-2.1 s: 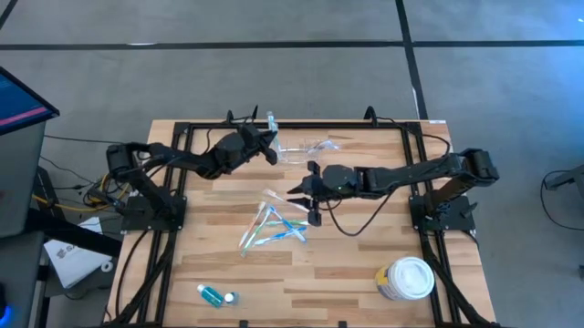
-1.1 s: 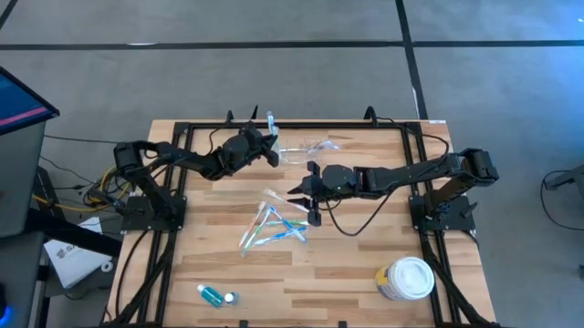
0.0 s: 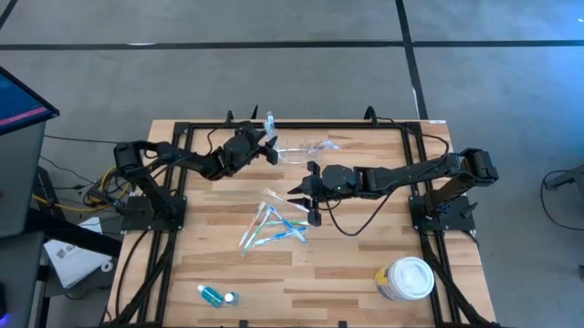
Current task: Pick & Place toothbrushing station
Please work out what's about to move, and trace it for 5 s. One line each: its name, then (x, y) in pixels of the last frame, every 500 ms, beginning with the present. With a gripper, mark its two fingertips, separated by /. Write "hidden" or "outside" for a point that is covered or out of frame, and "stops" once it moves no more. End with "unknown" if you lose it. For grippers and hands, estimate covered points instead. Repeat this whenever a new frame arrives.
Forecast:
orange wrapped toothbrush: (252, 224) (252, 224) (252, 224) (252, 224) (252, 224) (252, 224) (252, 224) (252, 224) (252, 224) (252, 220) (253, 211)
robot's left gripper: (268, 131)/(277, 137) (264, 129)/(276, 135) (258, 137)/(269, 145) (258, 162)/(267, 172) (260, 187)/(268, 198) (254, 200)/(262, 211) (251, 205)/(260, 216) (251, 205)/(260, 215) (252, 207)/(260, 216) (257, 211)/(259, 213) (259, 208)/(259, 208)

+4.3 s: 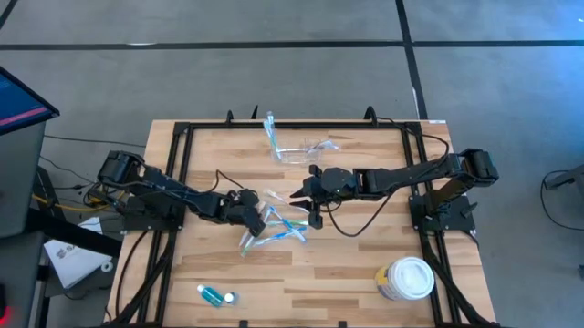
orange wrapped toothbrush: (252, 224) (253, 215) (253, 205) (256, 197) (262, 181) (269, 163) (275, 146) (277, 135) (280, 128) stops
robot's left gripper: (255, 209)/(260, 214) (258, 211)/(258, 211) (260, 198)/(260, 198) (263, 186)/(263, 186) (268, 173)/(268, 173) (274, 155)/(274, 155) (281, 138)/(281, 138) (281, 128)/(281, 128) (282, 121)/(282, 121) stops

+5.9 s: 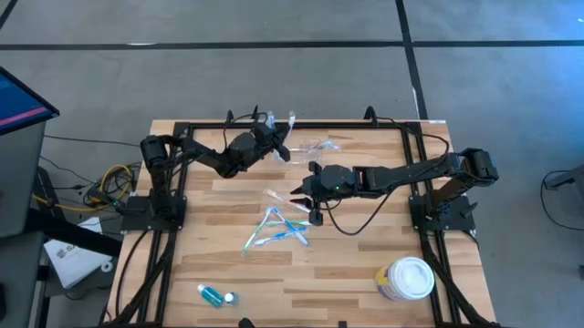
green wrapped toothbrush: (273, 139) (272, 140) (272, 140) (272, 140) (272, 143) (273, 145) (275, 150) stops
robot's left gripper: (290, 128)/(290, 128) (284, 133)/(284, 133) (284, 134)/(284, 134) (281, 132)/(285, 135) (283, 134)/(288, 138) (282, 147)/(286, 152) (283, 167)/(285, 173) (286, 189)/(287, 195) (283, 195)/(284, 200) (283, 194)/(284, 200) (265, 187)/(266, 193)

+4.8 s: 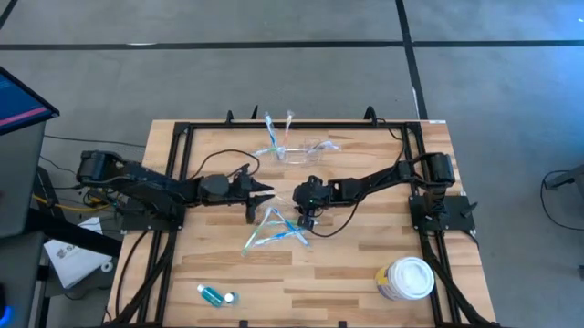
pink wrapped toothbrush: (287, 201) (287, 201) (287, 201) (287, 202) (287, 203) (288, 204) (287, 202) (284, 196) (278, 192) (272, 193) (265, 193)
robot's left gripper: (273, 189)/(274, 195) (259, 199)/(260, 205) (260, 205)/(260, 211) (260, 205)/(260, 211) (260, 204)/(260, 211) (260, 204)/(260, 211) (260, 204)/(260, 211) (260, 203)/(260, 209) (261, 199)/(260, 206) (259, 194)/(258, 201) (257, 195)/(256, 202)
robot's right gripper: (295, 208)/(296, 203) (294, 208)/(296, 203) (293, 207)/(294, 202) (291, 209)/(293, 204) (294, 207)/(294, 206) (295, 205)/(295, 205) (293, 203)/(293, 203) (293, 196)/(293, 196) (287, 199)/(287, 199) (281, 198)/(281, 198) (277, 196)/(277, 196)

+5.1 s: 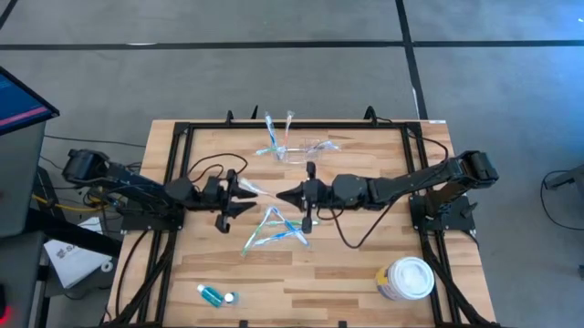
pink wrapped toothbrush: (264, 193) (263, 194) (262, 194) (262, 195) (263, 198) (268, 199) (274, 198) stops
robot's left gripper: (258, 197)/(257, 204) (278, 197)/(277, 209) (282, 196)/(281, 207) (282, 200)/(282, 202) stops
robot's right gripper: (277, 195)/(277, 195) (276, 198)/(276, 198) (276, 199)/(276, 199) (276, 198)/(276, 198) (276, 199)/(276, 199) (277, 199)/(277, 197) (280, 198)/(281, 187) (280, 196)/(282, 183) (279, 194)/(280, 183) (274, 196)/(275, 184) (264, 198)/(265, 188)

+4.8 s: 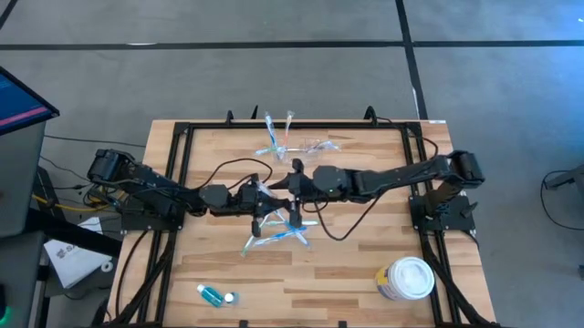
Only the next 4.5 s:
pink wrapped toothbrush: (276, 198) (276, 198) (276, 198) (278, 198) (289, 186) (298, 164) (307, 145) (312, 133) (313, 128) (315, 125)
robot's left gripper: (286, 202)/(286, 203) (286, 203)/(286, 204) (286, 202)/(286, 205) (285, 200)/(286, 206) (282, 198)/(283, 204) (268, 193)/(269, 199) stops
robot's right gripper: (267, 199)/(268, 188) (265, 197)/(266, 189) (265, 198)/(265, 197) (269, 195)/(269, 195) (279, 184)/(279, 183) (287, 158)/(288, 158) (299, 138)/(299, 138) (306, 123)/(307, 123) (307, 118)/(307, 118) (311, 113)/(311, 113)

